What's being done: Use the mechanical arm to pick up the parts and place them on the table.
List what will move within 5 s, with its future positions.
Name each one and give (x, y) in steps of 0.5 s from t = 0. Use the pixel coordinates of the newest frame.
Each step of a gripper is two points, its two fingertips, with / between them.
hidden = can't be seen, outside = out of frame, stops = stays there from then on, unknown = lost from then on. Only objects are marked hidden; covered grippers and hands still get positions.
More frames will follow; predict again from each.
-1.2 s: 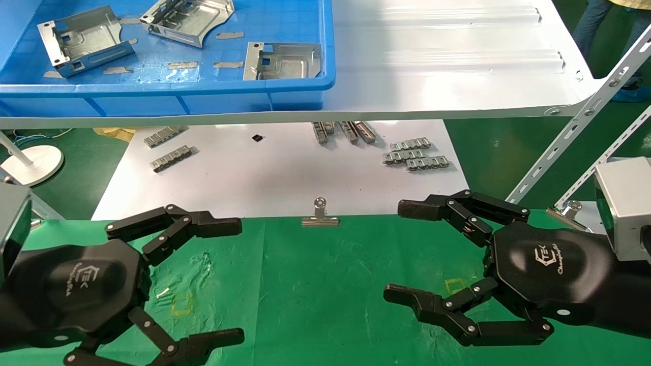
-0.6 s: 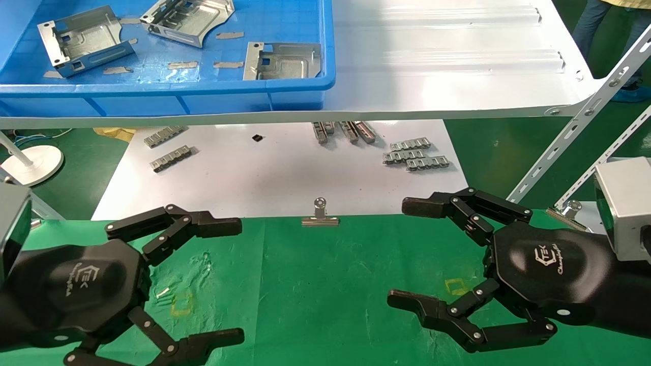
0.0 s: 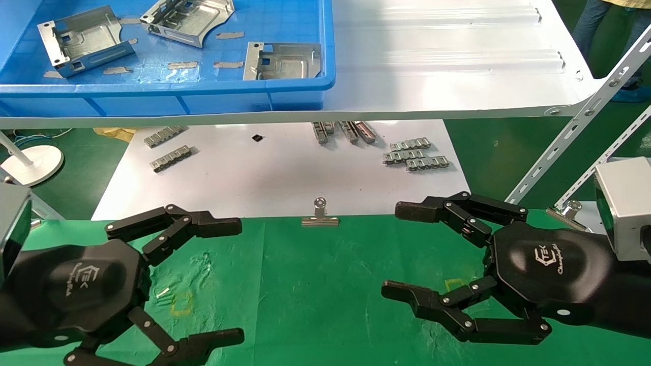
silver sheet-metal bracket: (189, 16) (189, 16) (189, 16) (189, 16) (189, 16) (189, 16) (189, 16) (189, 16) (192, 13) (206, 39) (188, 124)
left gripper: (241, 226)/(243, 336) (241, 226)/(243, 336) (241, 226)/(243, 336) (221, 169)/(231, 267) (205, 109)/(219, 187) (195, 49)/(206, 96) (187, 2)/(195, 22) (185, 5)/(187, 15) (187, 7)/(189, 14) (209, 10)/(212, 18) (203, 84)/(207, 91)
right gripper: (396, 210)/(382, 289) (384, 225)/(375, 266) (379, 239)/(377, 249) (379, 240)/(378, 248) (380, 239)/(378, 248) (380, 237)/(376, 252) (382, 231)/(376, 258) (390, 216)/(379, 279) (400, 207)/(386, 295) stops

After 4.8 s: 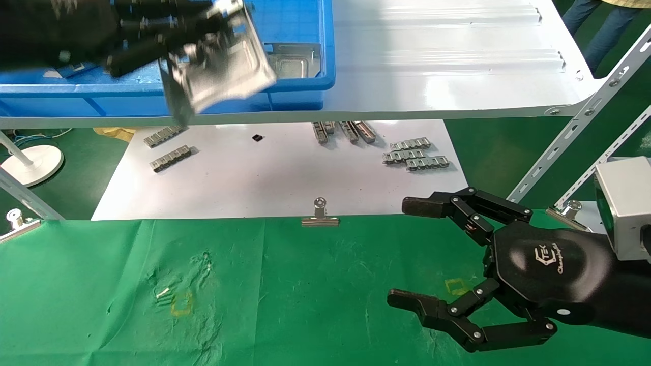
silver sheet-metal bracket: (216, 62) (176, 190) (177, 275) (187, 300) stops
left gripper: (224, 15)/(228, 23) (194, 153)/(197, 161) (195, 237)/(196, 249) (193, 247)/(194, 272) (185, 220)/(191, 266) (187, 209)/(196, 269) (200, 201)/(212, 269) (214, 203)/(224, 280) (225, 213)/(232, 304) (236, 223)/(239, 327) (242, 229)/(244, 342)

